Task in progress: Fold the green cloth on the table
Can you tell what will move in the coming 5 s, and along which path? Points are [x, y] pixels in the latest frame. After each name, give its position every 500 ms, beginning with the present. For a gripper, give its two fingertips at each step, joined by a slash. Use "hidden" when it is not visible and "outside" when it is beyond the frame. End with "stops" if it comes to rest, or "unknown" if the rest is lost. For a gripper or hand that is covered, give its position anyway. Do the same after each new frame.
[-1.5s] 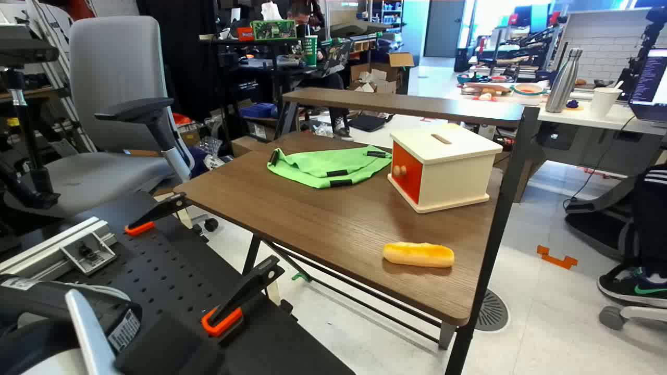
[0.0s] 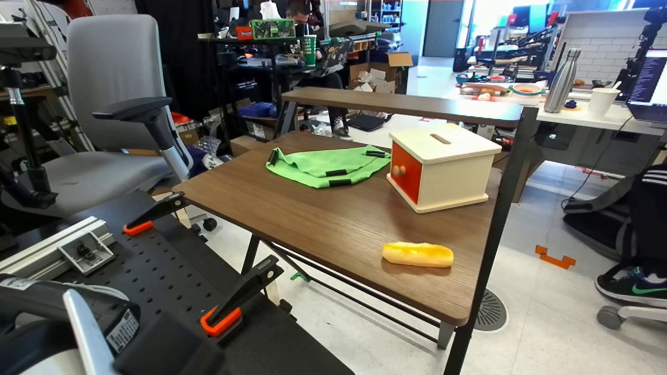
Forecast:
gripper: [318, 5]/[250, 8] [283, 103]/[230, 99] [298, 129]/[256, 134] [298, 138]/[261, 150] [297, 141]/[260, 152] [288, 148]/[249, 156] [283, 146]/[246, 150] [284, 160]/[248, 164] [283, 157]/[250, 159] [282, 162]/[263, 163] [269, 161]/[268, 161]

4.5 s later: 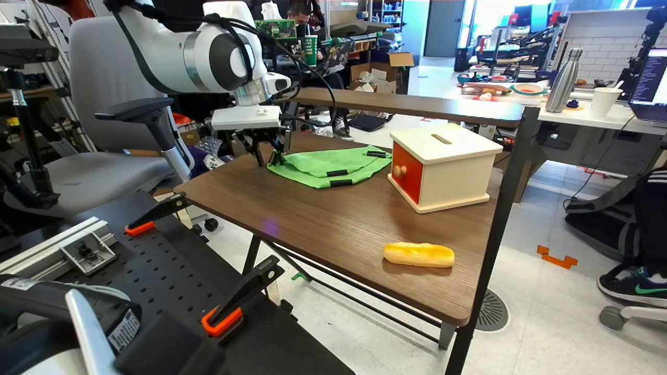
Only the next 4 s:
green cloth with black tabs: [327, 166] [320, 165] [295, 163] [283, 159] [287, 156] [299, 158] [303, 163] stops
gripper: [282, 162]/[262, 163] [270, 161]/[268, 161] [249, 159]/[248, 159] [235, 143]/[234, 143] [279, 111]/[278, 111] [320, 127]/[319, 127] [326, 157]/[325, 157] [338, 164]/[332, 163] [346, 145]/[322, 146]

